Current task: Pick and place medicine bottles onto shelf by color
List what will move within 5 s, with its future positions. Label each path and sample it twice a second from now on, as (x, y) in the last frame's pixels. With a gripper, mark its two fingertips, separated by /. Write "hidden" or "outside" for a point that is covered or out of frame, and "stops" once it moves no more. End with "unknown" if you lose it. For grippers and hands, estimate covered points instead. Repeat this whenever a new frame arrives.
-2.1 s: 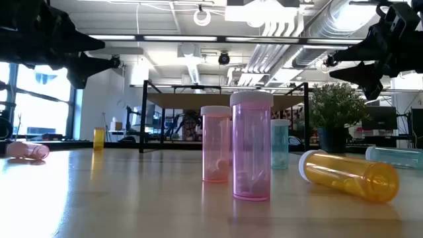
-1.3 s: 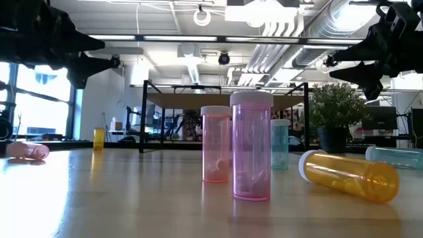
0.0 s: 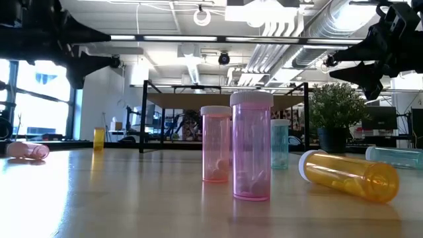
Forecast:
robot's left gripper: (116, 59)/(112, 38) (113, 21)/outside (114, 14)/outside (48, 27)/outside outside outside outside outside outside outside outside

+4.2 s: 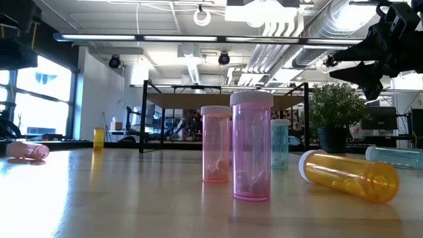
orange pill bottle: hidden hidden hidden hidden (136, 51) (162, 51) (170, 65) (171, 76) (172, 85) (172, 89) (174, 90)
robot's left gripper: outside outside outside outside (117, 55)/(116, 47) (164, 47)/(167, 45) (168, 63)/(171, 62) (169, 79)/(172, 78) (171, 85)/(174, 83) (170, 88)/(173, 87) (171, 88)/(174, 88)

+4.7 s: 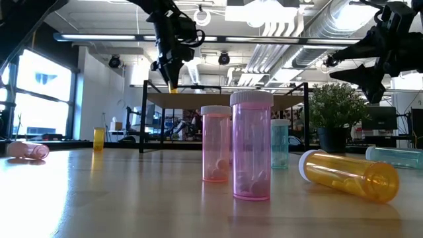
robot's left gripper: (171, 89)/(174, 88) (170, 89)/(174, 88) (169, 88)/(174, 87) (174, 57)/(179, 55) (188, 26)/(191, 18) (205, 23)/(209, 12) (203, 6)/outside outside outside outside outside
robot's right gripper: (332, 60)/(331, 76) (332, 60)/(331, 76) (332, 60)/(331, 76) (330, 31)/(327, 49) outside/(329, 3) outside outside outside/(320, 16) (310, 39)/(314, 63) (285, 72)/(289, 89) (275, 112)/(279, 121)

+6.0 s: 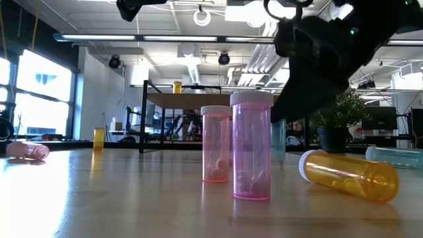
teal pill bottle: (277, 138) (256, 101) (235, 64) (218, 61) (207, 78) (209, 83) (210, 87) (211, 90) stops
robot's left gripper: (167, 0)/outside outside (161, 0)/outside (162, 19)/(165, 8) (158, 28)/(163, 19) (157, 30)/(162, 21) (157, 31)/(162, 21) (157, 31)/(162, 21) (157, 31)/(161, 22) (157, 31)/(161, 22) (159, 20)/(160, 7)
robot's right gripper: (269, 120)/(272, 124) (229, 36)/(234, 44) (223, 32)/(227, 36) (217, 57)/(220, 59) (206, 74)/(209, 75) (206, 83)/(209, 84) (208, 86)/(211, 87) (209, 87)/(212, 88) (208, 84)/(213, 86) (215, 69)/(221, 72) (228, 22)/(234, 30)

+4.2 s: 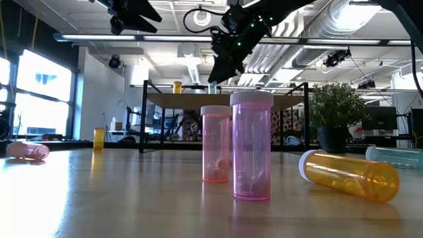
robot's left gripper: (157, 31)/(161, 22) (158, 30)/(161, 20) (162, 15)/(161, 0) (159, 6)/outside outside (158, 3)/outside (178, 33)/(175, 11) (203, 66)/(204, 50) (209, 119)/(214, 111) (222, 149)/(225, 145) (232, 144)/(236, 138)
robot's right gripper: (210, 81)/(216, 83) (221, 51)/(227, 56) (230, 6)/(236, 16) outside outside outside/(326, 7) (310, 19)/(321, 29) (299, 18)/(311, 27) (308, 5)/(319, 15) stops

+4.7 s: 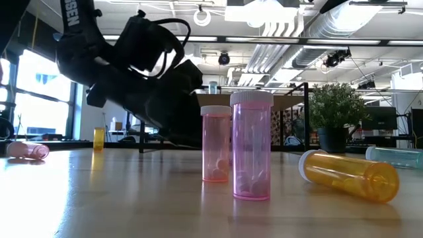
purple pill bottle: (231, 143) (230, 143) (229, 143) (229, 143) (219, 116) (210, 58) (209, 41) (207, 24) (208, 21) (210, 16) (209, 18)
robot's left gripper: (227, 149)/(231, 145) (235, 145)/(239, 140) (234, 146)/(237, 144) (235, 145)/(237, 144) (239, 110)/(240, 105) (212, 59)/(212, 52) (202, 48)/(202, 43) (211, 27)/(211, 22) (211, 25)/(212, 20) (214, 20)/(215, 14) (213, 22)/(214, 16)
robot's right gripper: (310, 2)/(321, 13) (310, 2)/(321, 13) (310, 2)/(321, 13) (311, 2)/(321, 13) outside outside outside outside/(210, 9) outside/(211, 15) outside/(209, 15) (203, 6)/(207, 14)

